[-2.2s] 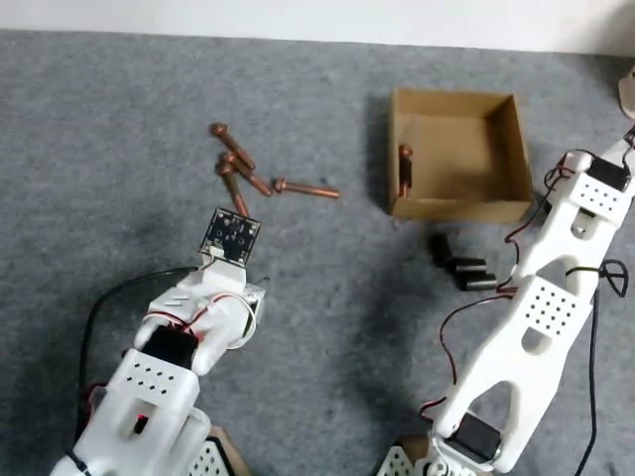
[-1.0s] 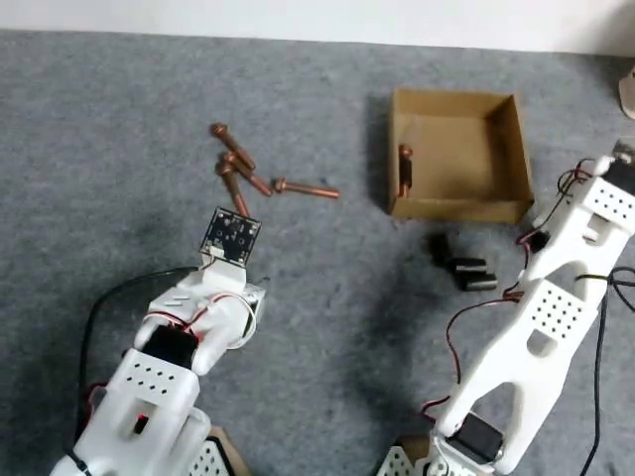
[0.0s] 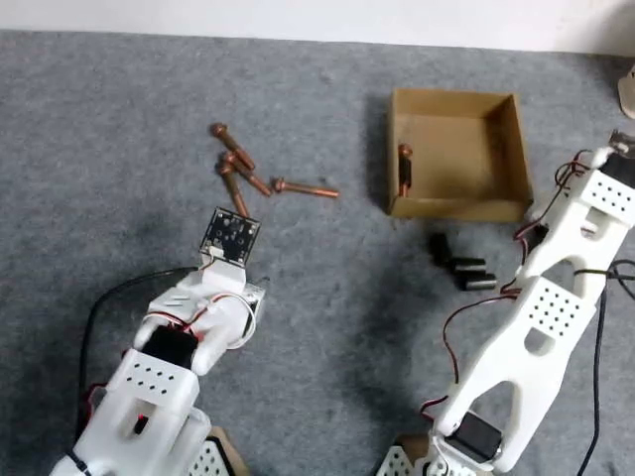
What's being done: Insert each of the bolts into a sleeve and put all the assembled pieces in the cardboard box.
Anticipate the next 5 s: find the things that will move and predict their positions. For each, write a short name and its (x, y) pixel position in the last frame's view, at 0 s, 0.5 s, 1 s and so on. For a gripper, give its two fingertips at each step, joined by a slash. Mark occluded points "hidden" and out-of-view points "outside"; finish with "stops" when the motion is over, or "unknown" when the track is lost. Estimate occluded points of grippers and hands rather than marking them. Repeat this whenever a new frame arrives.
black sleeve: hidden hidden hidden hidden hidden hidden hidden (421, 254) (402, 271) (400, 273) (392, 274)
left gripper: (236, 273)/(268, 279) (236, 273)/(268, 279) (236, 273)/(268, 279) (235, 271)/(268, 278) (195, 255)/(224, 255) (176, 255)/(204, 251) (189, 221)/(216, 216) (202, 198)/(228, 191) (214, 192)/(239, 184) (221, 188)/(242, 181) (225, 191)/(238, 186)
right gripper: (549, 244)/(567, 255) (551, 241)/(568, 252) (547, 246)/(564, 257) (551, 243)/(568, 254) (570, 230)/(586, 241) (502, 238)/(522, 243) (452, 247)/(472, 249) (413, 261)/(433, 260) (393, 277)/(413, 275) (391, 279)/(411, 277) (383, 280)/(403, 276)

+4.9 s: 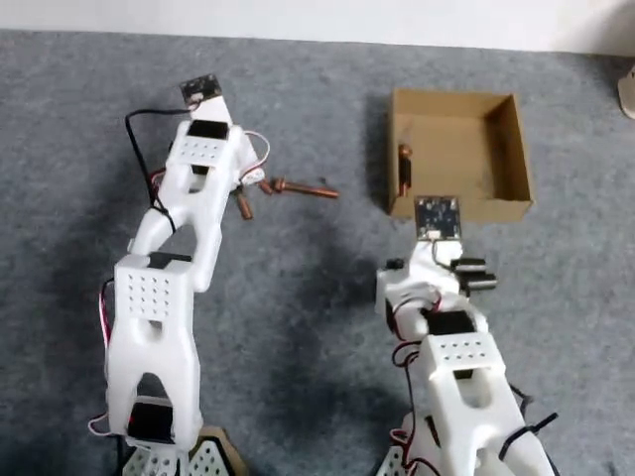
copper bolt: (236, 190) (227, 210) (262, 203) (294, 193) (313, 181) (326, 182) (347, 198) (341, 196) (341, 223) (340, 245) (357, 258)
black sleeve: (396, 273) (380, 278) (366, 262) (356, 252) (351, 254) (348, 255) (348, 255) (348, 256) (343, 262) (341, 265) (357, 259)
left gripper: (227, 184)/(239, 179) (221, 209)/(234, 205) (256, 196)/(268, 194) (287, 184)/(300, 183) (305, 176)/(319, 175) (319, 183)/(334, 181) (341, 200)/(355, 199) (334, 196)/(349, 194) (334, 224)/(349, 224) (311, 240)/(351, 247) (242, 251)/(341, 274)
right gripper: (387, 279)/(407, 276) (370, 282)/(391, 278) (356, 264)/(377, 259) (345, 251)/(366, 246) (340, 253)/(361, 247) (337, 254)/(359, 248) (337, 254)/(359, 248) (337, 255)/(359, 249) (333, 260)/(355, 256) (331, 262)/(353, 257) (347, 256)/(369, 251)

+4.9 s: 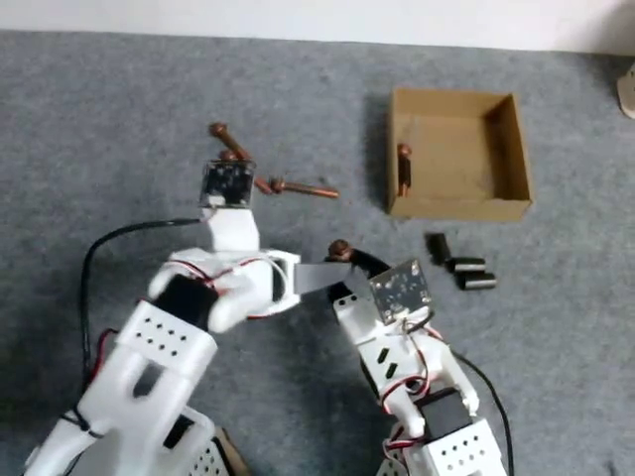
copper bolt: (340, 263) (401, 242) (432, 202) (451, 172) (436, 171) (420, 171) stops
black sleeve: (340, 265) (401, 243) (432, 203) (451, 173) (436, 172) (420, 172) stops
left gripper: (260, 248)/(353, 268) (198, 260)/(309, 289) (198, 262)/(303, 290) (199, 264)/(290, 288) (199, 265)/(259, 276) (199, 266)/(228, 265) stops
right gripper: (330, 262)/(352, 255) (390, 240)/(414, 239) (421, 202)/(444, 202) (441, 174)/(462, 175) (427, 175)/(448, 177) (413, 175)/(434, 178) (416, 207)/(441, 205) (423, 243)/(451, 235) (422, 258)/(452, 247) (422, 260)/(450, 248) (423, 260)/(443, 253)

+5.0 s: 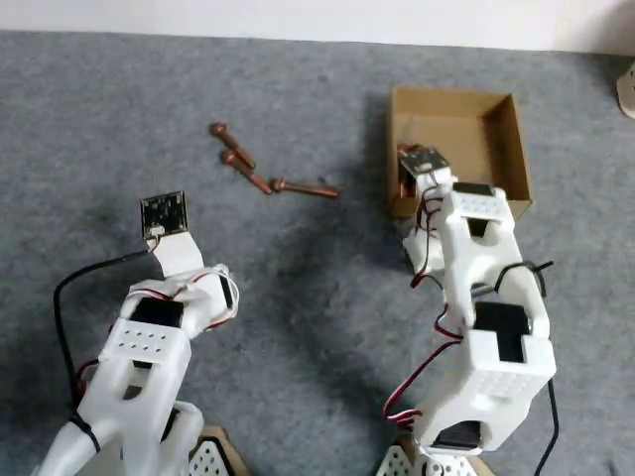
copper bolt: (246, 172) (246, 172) (246, 172) (246, 172) (246, 172) (246, 172) (245, 173) (243, 176) (247, 182) (263, 195) (278, 207)
black sleeve: hidden hidden hidden (395, 271) (387, 273) (383, 274) (383, 275) (383, 277) (379, 274) (371, 261) (364, 248)
left gripper: (200, 268)/(224, 265) (197, 253)/(221, 247) (194, 226)/(217, 217) (199, 185)/(219, 172) (211, 178)/(229, 162) (221, 174)/(238, 157) (229, 171)/(243, 155) (231, 176)/(242, 163) (236, 181)/(244, 171) (252, 187)/(263, 180) (269, 193)/(281, 188)
right gripper: (425, 260)/(444, 253) (406, 261)/(426, 255) (393, 270)/(413, 265) (387, 285)/(406, 280) (380, 287)/(400, 282) (376, 288)/(396, 282) (376, 289)/(396, 283) (376, 290)/(395, 284) (371, 287)/(391, 281) (362, 274)/(383, 269) (352, 261)/(374, 256)

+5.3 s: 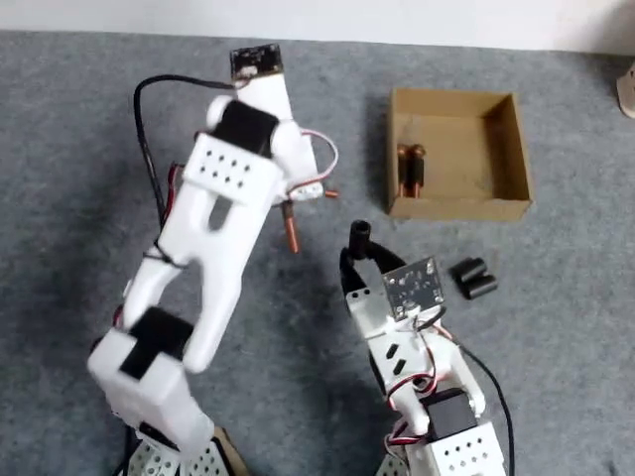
copper bolt: (288, 214) (303, 195) (296, 166) (324, 185) (343, 192) (342, 223) (341, 210) (339, 197) (337, 218) (347, 249) (370, 250)
black sleeve: (359, 240) (344, 252) (342, 253) (342, 253) (342, 253) (342, 253) (342, 253) (342, 253) (341, 253) (348, 249) (370, 243)
left gripper: (279, 196)/(292, 193) (293, 178)/(308, 177) (286, 151)/(302, 148) (316, 176)/(332, 173) (337, 181)/(352, 180) (335, 214)/(350, 214) (333, 200)/(349, 199) (331, 186)/(347, 184) (328, 207)/(348, 206) (302, 239)/(358, 247) (243, 251)/(348, 270)
right gripper: (346, 253)/(369, 248) (332, 265)/(354, 259) (330, 266)/(352, 260) (330, 266)/(352, 260) (330, 266)/(352, 260) (330, 266)/(352, 260) (330, 266)/(352, 260) (330, 266)/(352, 260) (329, 266)/(351, 260) (337, 265)/(360, 259) (358, 259)/(381, 255)

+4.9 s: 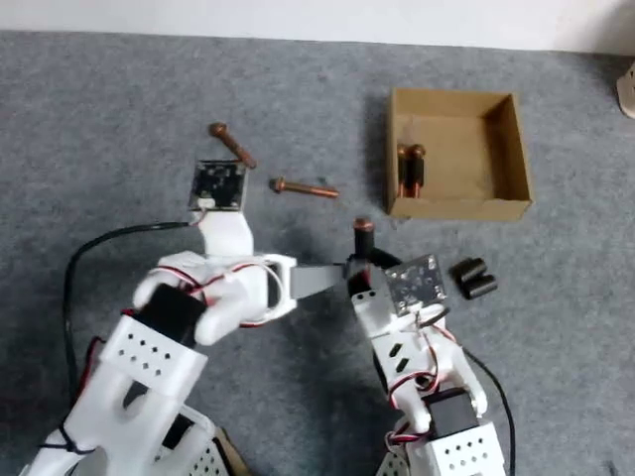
copper bolt: (364, 250) (396, 248) (419, 174) (432, 145) (442, 161) (438, 172) stops
black sleeve: (364, 243) (396, 243) (419, 169) (433, 137) (443, 153) (438, 165) stops
black sleeve: (469, 270) (469, 270) hidden hidden (469, 270) (469, 270) (469, 270) (469, 270) (469, 270) (460, 267) (425, 256)
left gripper: (250, 248)/(354, 268) (216, 262)/(324, 278) (215, 270)/(317, 281) (215, 270)/(324, 271) (215, 270)/(325, 271) (215, 270)/(325, 271) (215, 270)/(325, 271) (215, 272)/(325, 275) stops
right gripper: (351, 259)/(374, 254) (384, 261)/(407, 259) (406, 185)/(428, 186) (420, 153)/(441, 156) (431, 166)/(452, 169) (441, 190)/(463, 198) (474, 226)/(495, 244) (467, 248)/(486, 269) (462, 258)/(477, 277) (455, 258)/(467, 276) (419, 248)/(432, 264)

